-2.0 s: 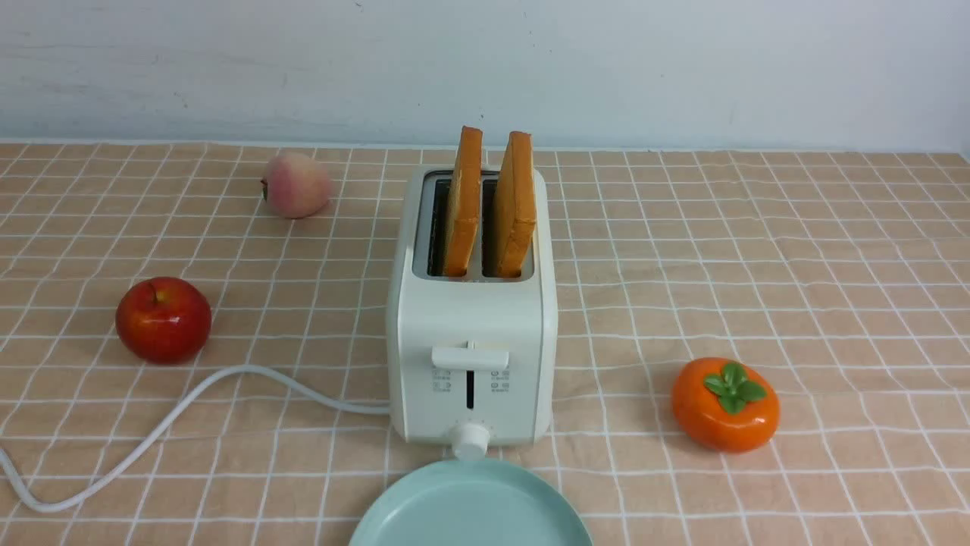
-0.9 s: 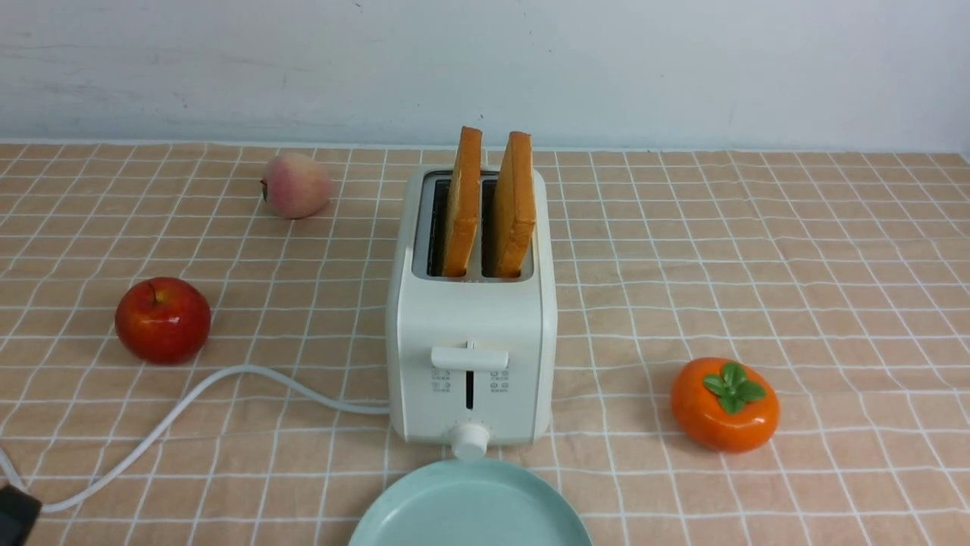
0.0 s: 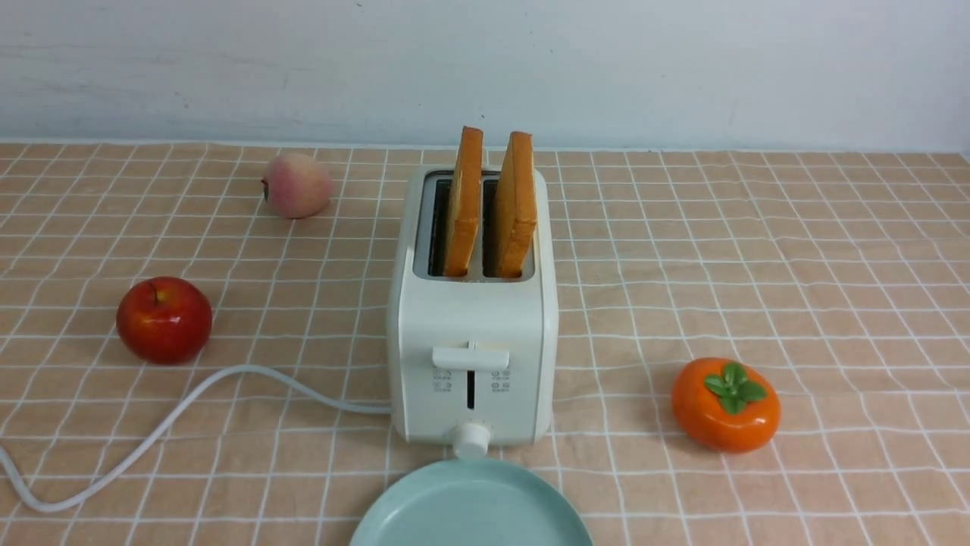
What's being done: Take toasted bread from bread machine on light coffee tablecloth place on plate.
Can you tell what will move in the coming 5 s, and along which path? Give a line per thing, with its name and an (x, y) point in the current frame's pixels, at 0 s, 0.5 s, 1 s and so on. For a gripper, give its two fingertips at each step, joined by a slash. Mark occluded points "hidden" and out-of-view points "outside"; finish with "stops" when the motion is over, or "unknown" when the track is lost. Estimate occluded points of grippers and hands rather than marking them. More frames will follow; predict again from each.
toasted bread slice: (462, 206) (462, 206) (462, 206) (462, 206) (430, 194) (368, 252) (458, 430) (485, 507) (455, 519) (447, 521) (447, 520)
robot's left gripper: outside (206, 359)/(206, 359) (444, 206)/(449, 206) (440, 207)/(504, 210) (438, 105)/(450, 106) (352, 299)/(366, 300) (463, 513)/(475, 513) (440, 541)/(487, 542) (345, 518)/(372, 525) (221, 462)/(221, 462) outside
robot's right gripper: outside outside (902, 544)/(907, 544) (897, 531)/(902, 530) (884, 521)/(891, 521) (882, 509)/(891, 510) (877, 499)/(887, 500) (875, 473)/(886, 475) (875, 341)/(886, 343) (735, 298)/(747, 298) (534, 209)/(596, 205)

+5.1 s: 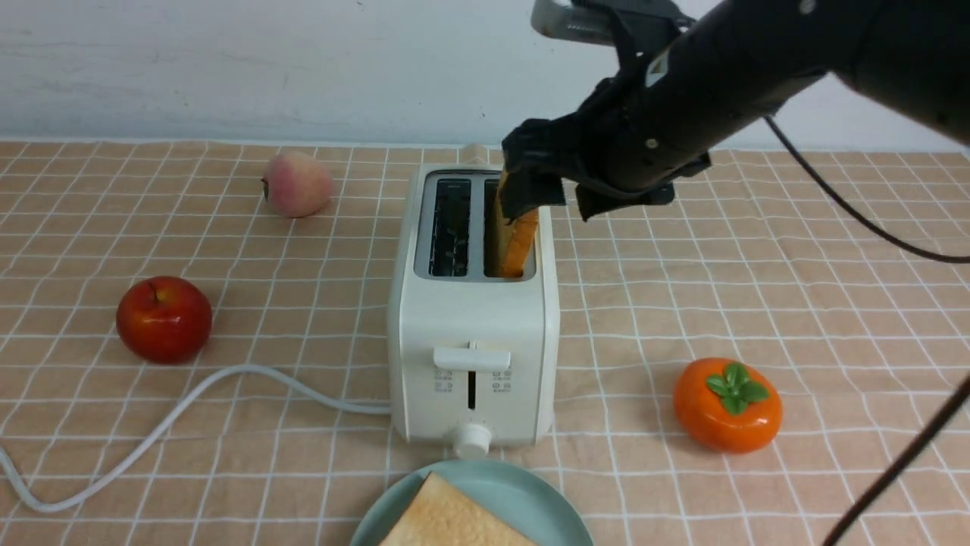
toasted bread slice: (515, 208) (550, 262) (585, 315) (519, 494) (468, 503) (493, 519) stops
robot's right gripper: (508, 205)/(577, 204) (531, 142)/(541, 140) (707, 113)/(718, 110) (549, 532)/(557, 529) (493, 522)/(517, 522) (556, 506)/(605, 484) (893, 239)/(949, 217) outside outside outside outside

